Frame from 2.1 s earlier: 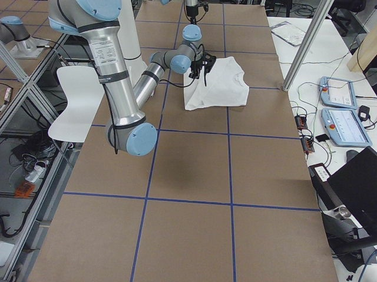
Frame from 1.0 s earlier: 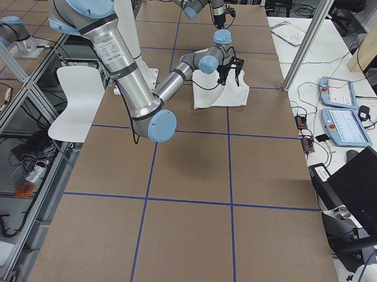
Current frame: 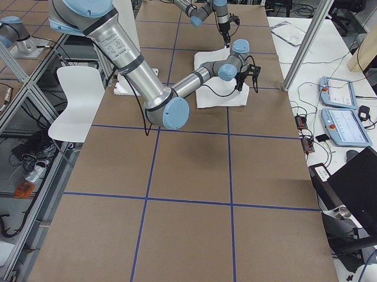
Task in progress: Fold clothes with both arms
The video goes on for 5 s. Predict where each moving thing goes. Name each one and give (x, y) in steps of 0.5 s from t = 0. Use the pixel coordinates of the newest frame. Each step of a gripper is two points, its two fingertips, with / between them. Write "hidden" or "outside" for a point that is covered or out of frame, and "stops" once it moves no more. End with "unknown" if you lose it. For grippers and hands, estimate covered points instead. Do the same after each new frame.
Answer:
robot's left gripper: (227, 47)/(227, 48) (232, 49)/(232, 50) (233, 50)/(233, 50) (234, 49)/(234, 49) (233, 49)/(234, 50) (233, 46)/(236, 50) (233, 43)/(237, 47) (232, 40)/(236, 44) stops
robot's right gripper: (239, 90)/(239, 90) (245, 92)/(244, 93) (247, 93)/(247, 93) (248, 95)/(248, 95) (248, 93)/(247, 94) (248, 89)/(246, 97) (235, 88)/(232, 100) (217, 98)/(214, 110) (210, 99)/(207, 110) (208, 101)/(206, 108) (203, 106)/(203, 107)

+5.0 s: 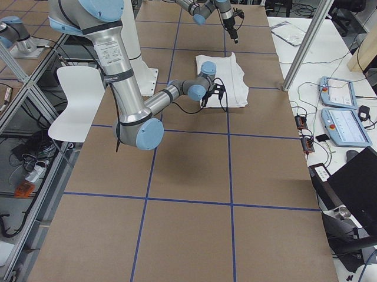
white cloth: (221, 82) (204, 90) (187, 99) (174, 105) (173, 105) (173, 106) (173, 106) (173, 106) (173, 106) (177, 103) (182, 98)
robot's left gripper: (232, 39)/(236, 44) (233, 38)/(236, 43) (233, 38)/(236, 42) (232, 38)/(236, 42) (228, 42)/(230, 46) (205, 56)/(208, 60) (181, 68)/(185, 72) (181, 74)/(184, 79) (183, 75)/(186, 79) (186, 77)/(187, 78) (190, 74)/(191, 75)
robot's right gripper: (204, 106)/(203, 107) (190, 109)/(190, 109) (160, 105)/(160, 105) (133, 102)/(133, 103) (139, 96)/(139, 103) (163, 86)/(163, 98) (177, 86)/(176, 99) (181, 82)/(180, 95) stops

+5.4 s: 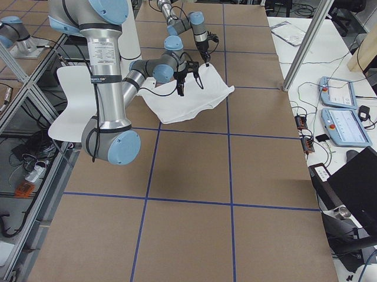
white cloth: (187, 95) (200, 92) (210, 90) (213, 90) (216, 90) stops
robot's left gripper: (205, 68)/(205, 68) (224, 68)/(225, 68) (239, 72)/(239, 73) (246, 72)/(246, 72) (249, 67)/(250, 71) (243, 60)/(245, 65) (227, 50)/(229, 54) (220, 51)/(221, 55) (216, 54)/(218, 58) stops
robot's right gripper: (183, 83)/(182, 96) (185, 85)/(184, 97) (186, 85)/(185, 97) (187, 85)/(186, 97) (188, 86)/(187, 98) (189, 86)/(188, 98) (190, 89)/(191, 97) (185, 91)/(188, 98) (181, 94)/(184, 101) (181, 96)/(184, 103) (181, 102)/(185, 108)

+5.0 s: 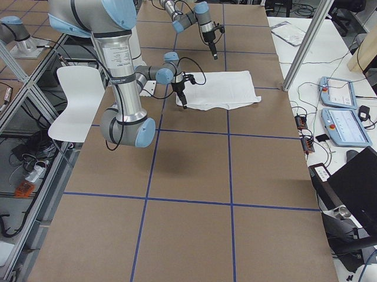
robot's left gripper: (214, 56)/(216, 60) (214, 57)/(216, 60) (215, 57)/(216, 60) (215, 56)/(216, 60) (207, 59)/(210, 63) (183, 69)/(186, 74) (176, 73)/(179, 78) (177, 76)/(179, 80) (177, 78)/(179, 80) (179, 76)/(179, 77) (178, 73)/(178, 74)
robot's right gripper: (181, 101)/(185, 108) (184, 110)/(188, 117) (185, 113)/(189, 121) (197, 95)/(201, 103) (197, 86)/(201, 95) (194, 81)/(198, 91) (194, 81)/(198, 91) (194, 82)/(198, 92) (195, 82)/(198, 92) (194, 82)/(196, 92) (188, 82)/(184, 92)

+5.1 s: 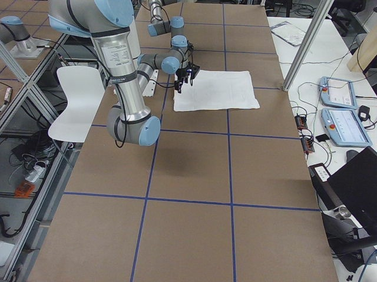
white cloth: (215, 90) (215, 90) (215, 90) (215, 90) (214, 90) (211, 88) (208, 86) (203, 84) (193, 81) (196, 82) (199, 82)
robot's left gripper: (178, 73)/(178, 74) (178, 74)/(178, 74) (178, 74)/(178, 74) (178, 74)/(178, 74) (178, 74)/(178, 74) (178, 74)/(178, 74) (177, 71)/(177, 71) (169, 59)/(169, 59) (159, 52)/(159, 52) (164, 51)/(164, 51) (184, 50)/(184, 51)
robot's right gripper: (186, 83)/(181, 93) (182, 91)/(173, 98) (179, 96)/(170, 103) (178, 98)/(170, 105) (178, 98)/(173, 102) (176, 98)/(176, 98) (175, 90)/(175, 91) (169, 82)/(168, 82) (160, 75)/(159, 75) (172, 74)/(171, 75) (185, 72)/(185, 72)

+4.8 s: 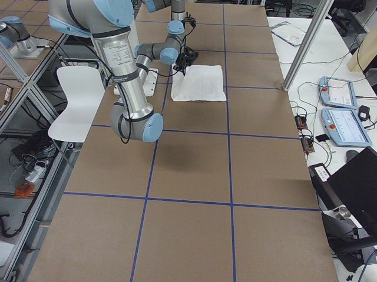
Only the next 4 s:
white cloth: (198, 82) (201, 82) (203, 82) (204, 83) (205, 83) stops
robot's left gripper: (177, 51)/(177, 51) (195, 49)/(195, 49) (201, 54)/(201, 55) (210, 58)/(210, 59) (214, 62)/(215, 62) (218, 64)/(218, 64) (220, 63)/(220, 64) (220, 63)/(221, 64) (222, 56)/(227, 61)
robot's right gripper: (181, 72)/(181, 72) (193, 72)/(193, 72) (202, 73)/(201, 74) (207, 76)/(207, 77) (211, 81)/(210, 82) (214, 83)/(214, 83) (216, 84)/(216, 85) (217, 84)/(215, 85) (223, 81)/(214, 89)

